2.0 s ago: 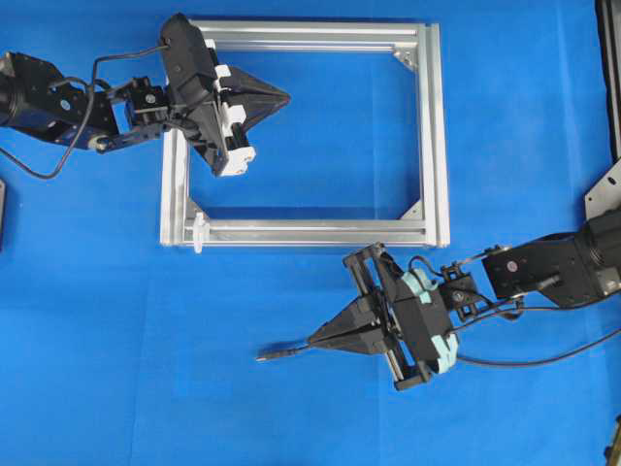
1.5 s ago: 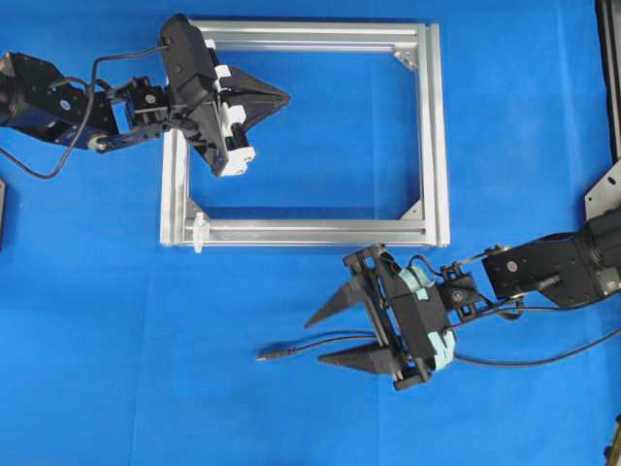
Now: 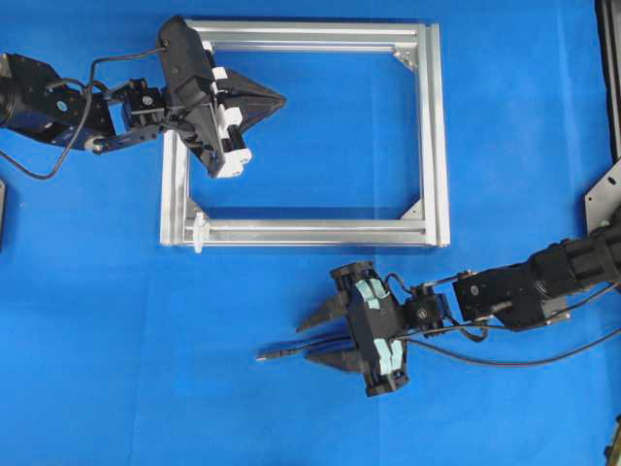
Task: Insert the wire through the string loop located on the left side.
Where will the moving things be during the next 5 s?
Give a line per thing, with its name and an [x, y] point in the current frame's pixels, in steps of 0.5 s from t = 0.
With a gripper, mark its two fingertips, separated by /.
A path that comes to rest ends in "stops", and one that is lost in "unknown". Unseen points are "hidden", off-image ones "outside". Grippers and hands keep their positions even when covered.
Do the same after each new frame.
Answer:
black wire with plug: [441, 350] [440, 349] [438, 346] [437, 344] [437, 344] [437, 344] [436, 320] [436, 268] [433, 261] [411, 276] [409, 277]
robot's right gripper: [308, 364]/[301, 334] [305, 349]/[305, 348] [304, 351]/[304, 350] [306, 351]/[305, 350] [306, 351]/[306, 350] [307, 351]/[306, 350] [301, 313]/[301, 312] [306, 226]/[306, 225] [296, 224]/[296, 223] [260, 232]/[260, 231] [254, 232]/[254, 231]

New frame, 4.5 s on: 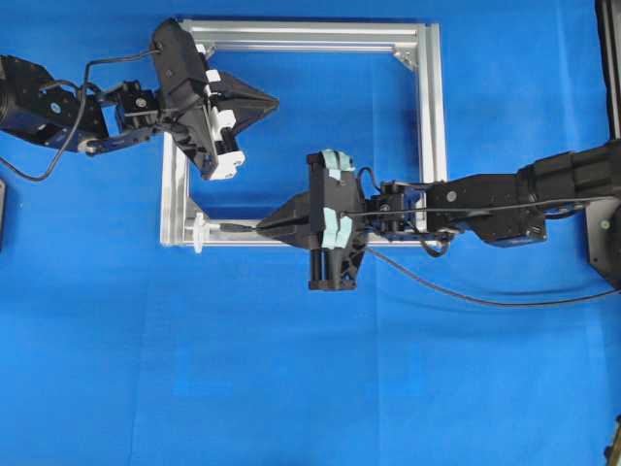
black wire with plug: [411, 276] [409, 277] [408, 278] [408, 278] [403, 279] [391, 280] [383, 281] stops
robot's left gripper: [278, 101]/[279, 105] [278, 101]/[279, 105] [278, 102]/[279, 106] [277, 102]/[279, 106] [277, 102]/[279, 106] [277, 102]/[279, 106] [277, 102]/[279, 106] [259, 100]/[261, 104] [186, 107]/[187, 111] [157, 113]/[159, 117] [156, 197]/[156, 202]
robot's right gripper: [260, 232]/[260, 231] [254, 232]/[254, 231] [254, 232]/[254, 231] [254, 232]/[254, 231] [249, 232]/[249, 231] [213, 235]/[213, 234] [200, 232]/[200, 231] stops

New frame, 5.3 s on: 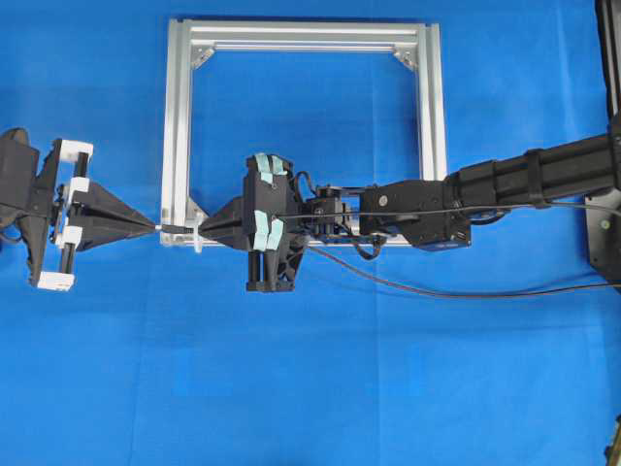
black wire with plug: [383, 282] [383, 282] [383, 282] [383, 282] [383, 282] [383, 282] [381, 281] [377, 279] [372, 278] [363, 278] [351, 278]
robot's left gripper: [150, 226]/[150, 231] [152, 217]/[148, 242] [160, 200]/[151, 265] [183, 204]/[178, 264] [183, 204]/[178, 264] [183, 204]/[178, 264] [180, 229]/[180, 239] [180, 229]/[179, 239] [167, 229]/[166, 239] [120, 224]/[119, 234] [98, 222]/[97, 232]
robot's right gripper: [201, 232]/[201, 231] [201, 232]/[201, 231] [201, 232]/[201, 231] [201, 232]/[201, 231] [201, 232]/[201, 231] [201, 232]/[201, 231] [203, 232]/[203, 231] [202, 238]/[203, 225] [201, 262]/[208, 202] stops

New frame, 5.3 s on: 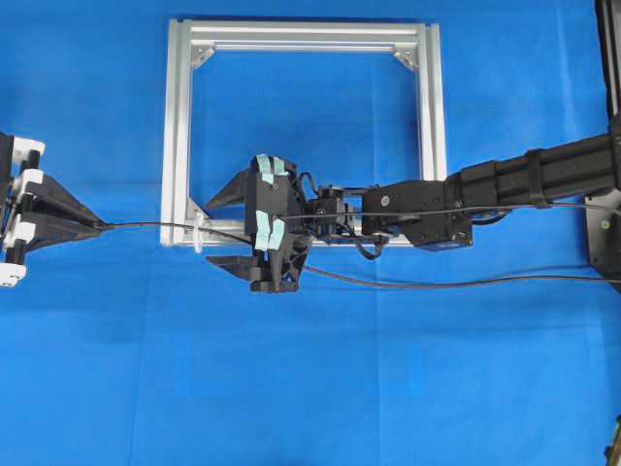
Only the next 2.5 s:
black wire with plug: [344, 279] [353, 280] [361, 282] stops
robot's left gripper: [99, 223]/[98, 233] [101, 207]/[95, 250] [101, 203]/[94, 253] [99, 186]/[90, 240] [96, 173]/[88, 228] [96, 174]/[88, 229]
robot's right gripper: [203, 262]/[210, 203] [203, 263]/[210, 204] [205, 263]/[212, 203] [199, 249]/[206, 180] stops

